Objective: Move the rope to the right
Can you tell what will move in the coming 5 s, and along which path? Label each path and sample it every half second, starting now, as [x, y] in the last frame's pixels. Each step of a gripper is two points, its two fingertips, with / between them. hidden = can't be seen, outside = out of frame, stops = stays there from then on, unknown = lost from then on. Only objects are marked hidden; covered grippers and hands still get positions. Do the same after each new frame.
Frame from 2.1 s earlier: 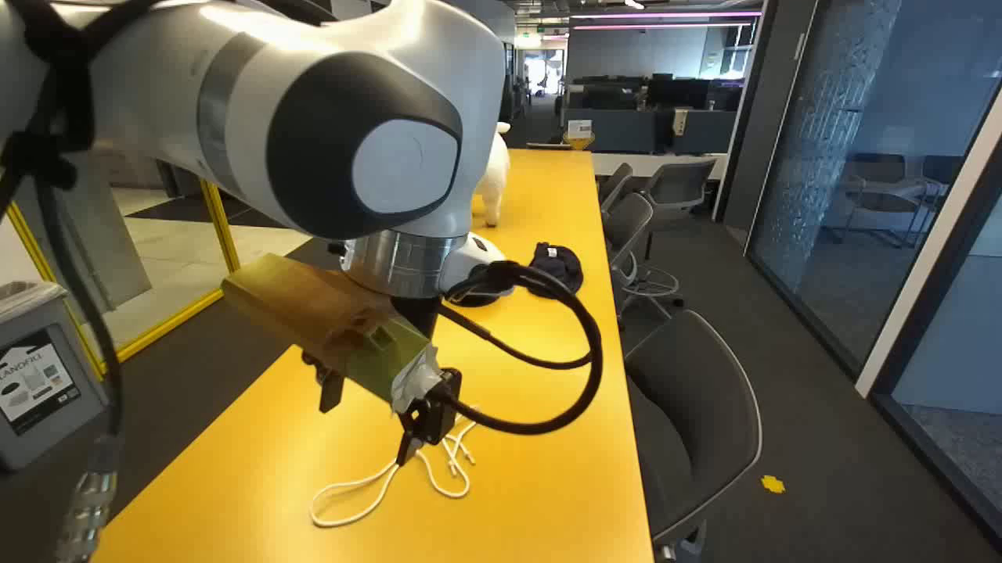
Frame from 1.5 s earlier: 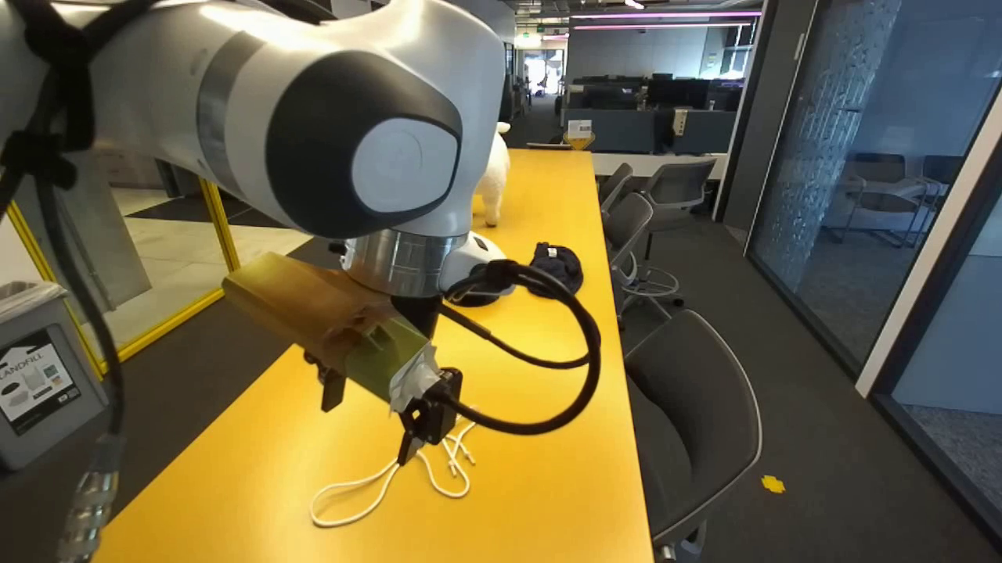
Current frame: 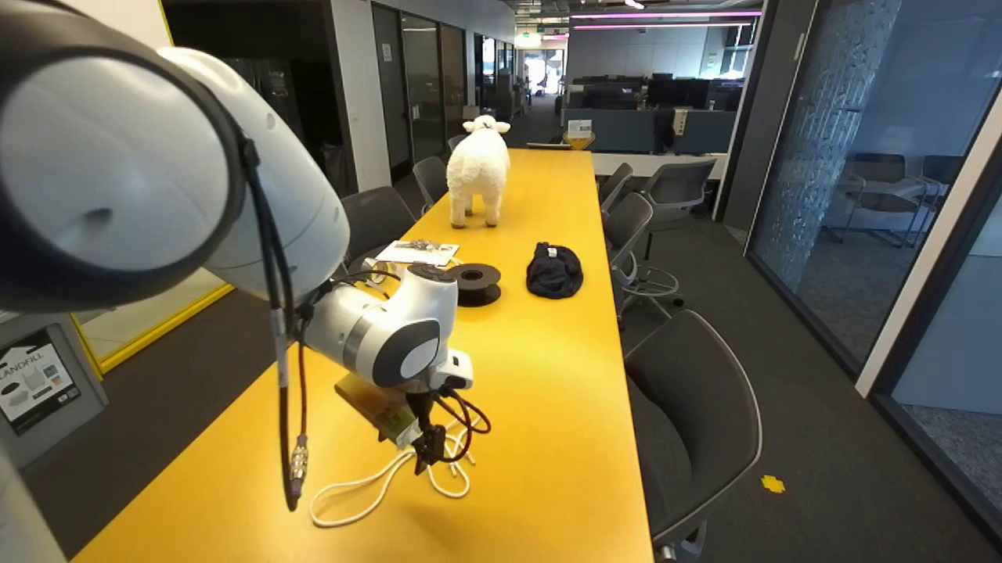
gripper: [420, 471]/[385, 441] [408, 464]/[385, 431] [429, 466]/[420, 430] [436, 472]/[434, 435] [439, 466]/[440, 430] [446, 471]/[450, 437] [448, 471]/[451, 437] [451, 471]/[455, 437] [438, 478]/[442, 443] stops

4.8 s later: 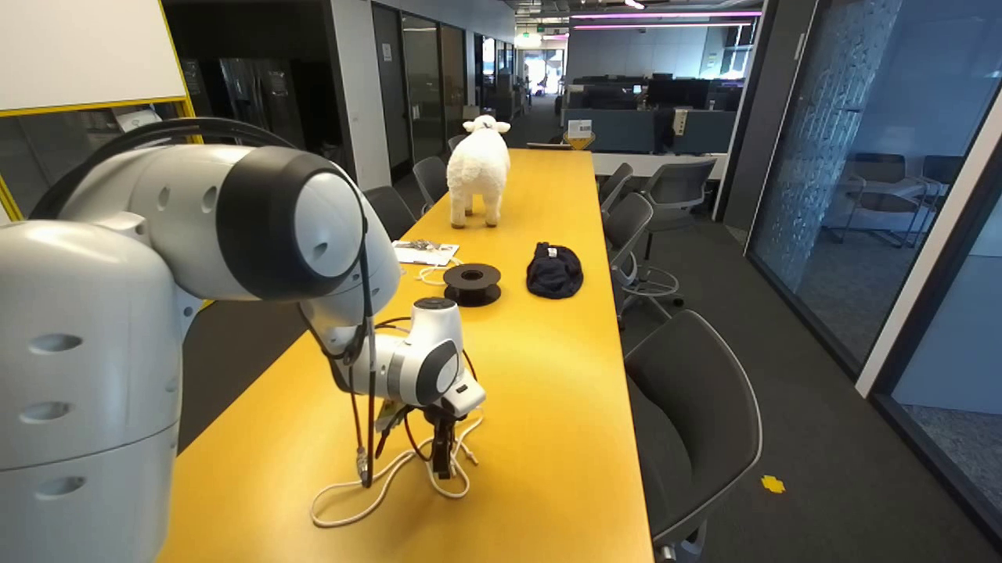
white rope: [407, 471] [407, 471] [407, 471] [407, 471] [407, 471] [407, 471] [421, 468] [452, 476] [456, 491] [458, 506] [460, 511]
gripper: [445, 477]/[449, 442] [446, 480]/[450, 446] [450, 479]/[454, 445] [450, 483]/[453, 449] [452, 472]/[453, 455] [454, 464]/[454, 462] [481, 447]/[481, 444] [511, 433]/[511, 429] [542, 526]/[541, 521] outside outside/[513, 546]

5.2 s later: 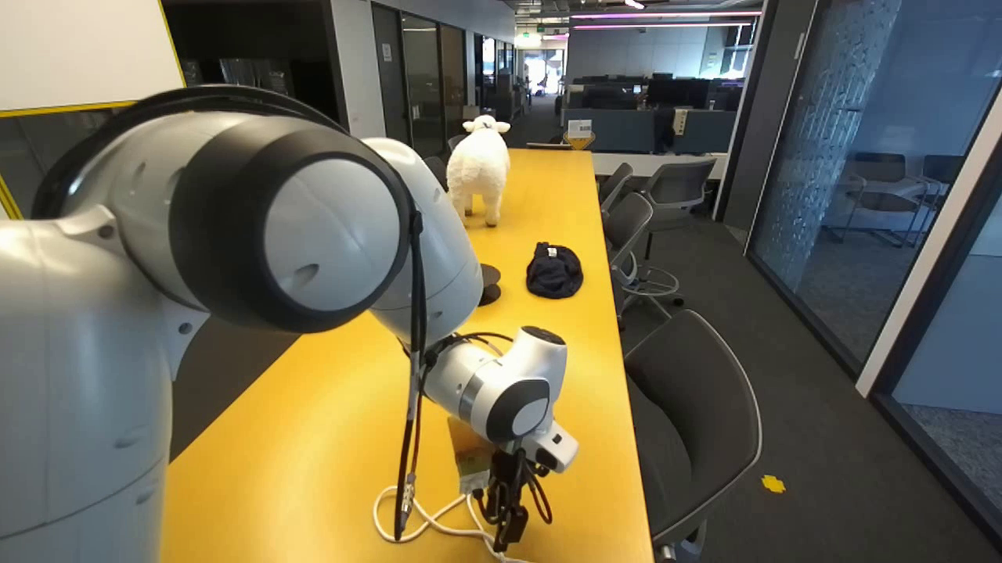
white rope: [462, 510] [462, 510] [462, 510] [462, 510] [462, 510] [462, 507] [467, 502] [471, 483] [470, 445] [472, 438] [469, 452]
gripper: [499, 549]/[490, 518] [440, 517]/[417, 483] [398, 509]/[362, 485] [398, 499]/[357, 483] [404, 501]/[363, 487] [397, 492]/[373, 484] [400, 470]/[398, 470] [420, 423]/[419, 422] [428, 351]/[427, 350] [447, 359]/[446, 358] [400, 417]/[399, 416]

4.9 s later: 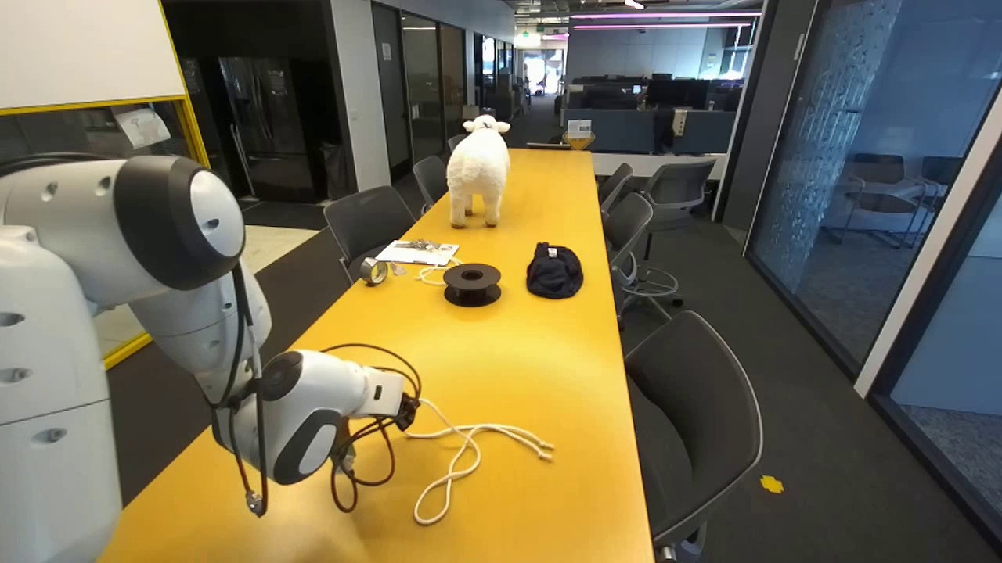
white rope: [471, 449] [467, 463] [477, 475] [480, 478] [475, 478] [471, 477] [467, 485] [463, 491] [459, 493] stops
gripper: [413, 406]/[412, 405] [395, 451]/[394, 450] [421, 480]/[421, 479] [412, 448]/[411, 447] [400, 395]/[400, 394] [415, 434]/[415, 432] [407, 487]/[408, 485] [371, 509]/[371, 507] [362, 495]/[363, 493] [361, 496]/[362, 494] [357, 512]/[363, 498]

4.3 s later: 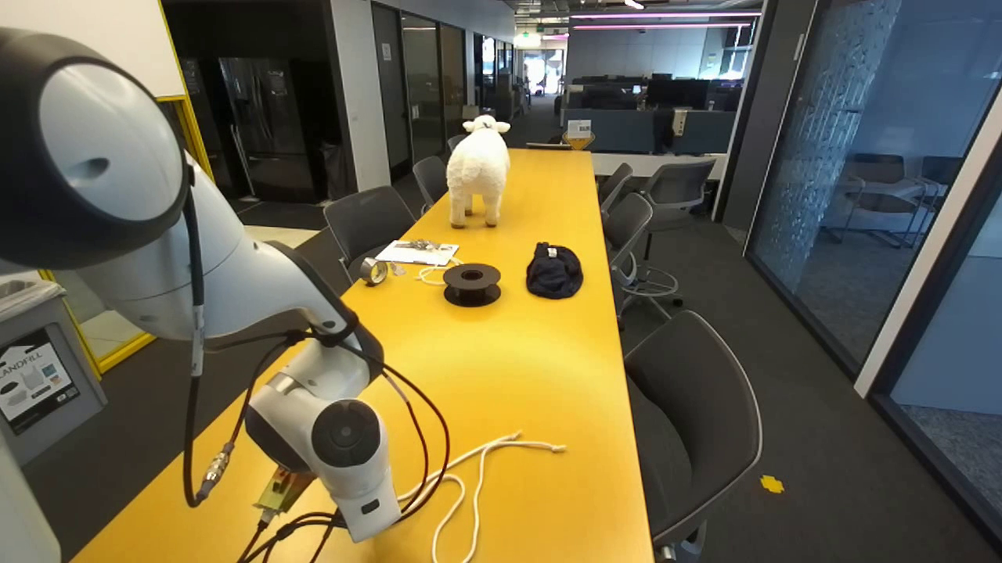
gripper: [362, 493]/[362, 491] [358, 503]/[360, 500] [364, 534]/[378, 498] [395, 553]/[412, 494] [439, 555]/[435, 498] [468, 559]/[442, 510] outside/[447, 546] [522, 544]/[466, 529] [503, 484]/[447, 474] [466, 438]/[402, 431] [419, 414]/[337, 406]

